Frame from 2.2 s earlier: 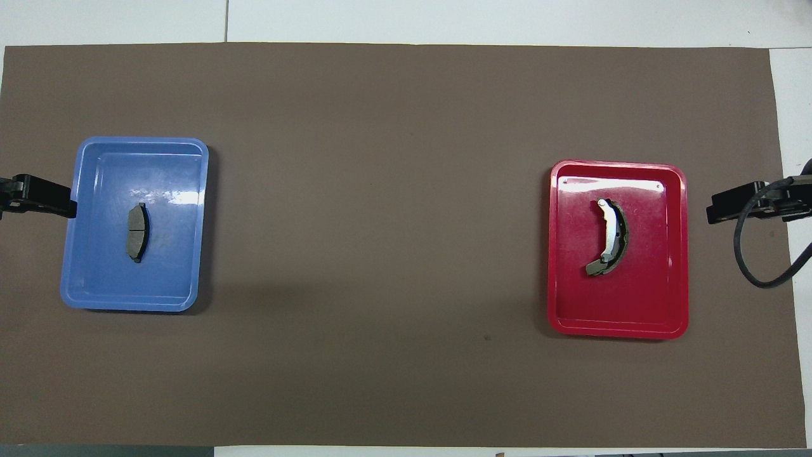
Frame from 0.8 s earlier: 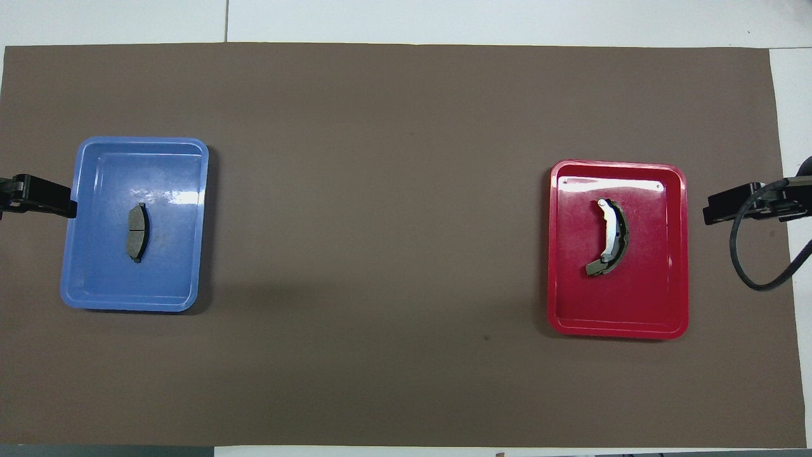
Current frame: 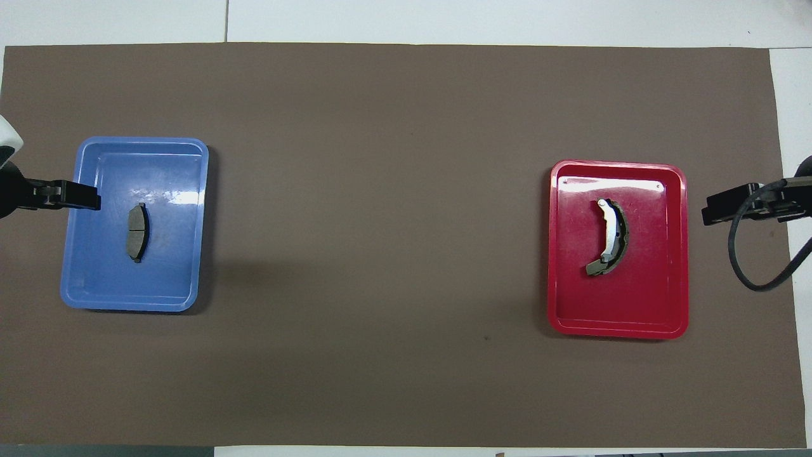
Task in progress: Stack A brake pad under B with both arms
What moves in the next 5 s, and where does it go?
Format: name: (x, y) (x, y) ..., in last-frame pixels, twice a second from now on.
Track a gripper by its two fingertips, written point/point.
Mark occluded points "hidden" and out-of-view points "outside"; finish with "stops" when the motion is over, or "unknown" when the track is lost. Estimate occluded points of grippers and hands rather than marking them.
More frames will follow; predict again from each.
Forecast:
dark flat brake pad: (137, 232) (137, 232) (137, 232) (145, 230) (183, 220) (241, 216) (305, 229) (367, 241) stops
robot's left gripper: (85, 198)/(22, 199) (118, 217)/(69, 214) (151, 232)/(111, 231) (138, 230)/(119, 230) (142, 216)/(121, 215) (246, 213)/(226, 213) (350, 233)/(331, 234) (373, 239)/(351, 239) (340, 208)/(294, 214) (192, 188)/(139, 194) (71, 193)/(4, 202)
robot's right gripper: (778, 213)/(708, 216) (778, 213)/(708, 216) (778, 213)/(708, 216) (778, 213)/(708, 216) (778, 213)/(708, 216) (778, 213)/(708, 216) (778, 213)/(708, 216) (778, 213)/(708, 216) (778, 213)/(708, 216) (778, 213)/(708, 216) (759, 205)/(690, 210)

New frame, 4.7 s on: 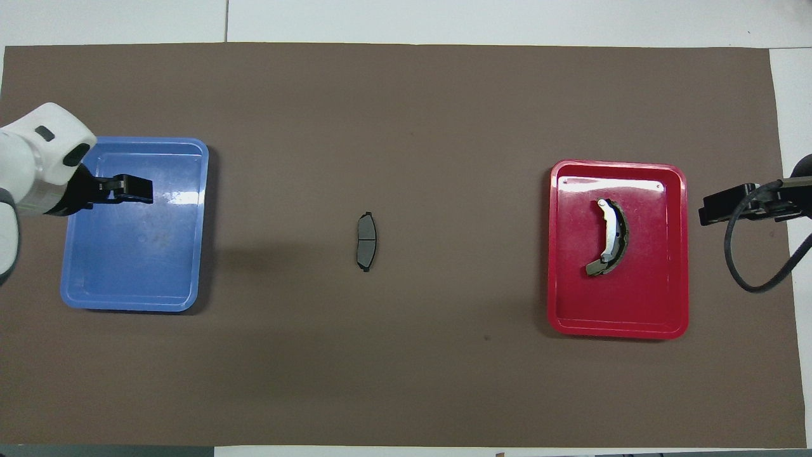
curved brake shoe with white rib: (610, 237) (610, 237) (610, 237) (610, 237) (610, 237) (608, 237) (560, 229) (474, 230) (401, 250) hidden (367, 239)
robot's left gripper: (138, 194)/(80, 200) (51, 192)/outside (49, 210)/outside stops
robot's right gripper: (774, 212)/(704, 216) (735, 203)/(671, 207) (654, 223)/(604, 219) (634, 240)/(590, 235) (630, 241)/(592, 236) (620, 241)/(600, 238) (598, 233)/(577, 232) (489, 227)/(466, 229) (413, 238)/(391, 240) (395, 240)/(375, 241) (384, 241)/(364, 241)

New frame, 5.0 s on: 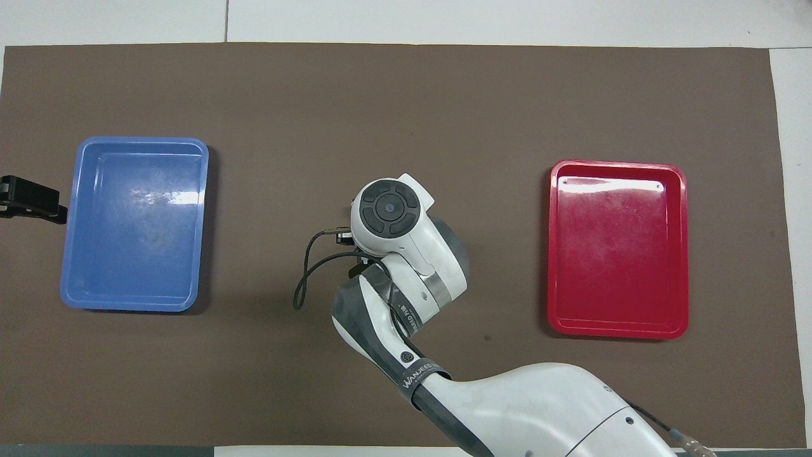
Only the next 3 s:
robot's right gripper: (384, 241)/(364, 241) (384, 240)/(364, 240) (384, 240)/(364, 240) (391, 232)/(344, 231) (529, 179)/(475, 171) (734, 189)/(668, 182) outside/(779, 221)

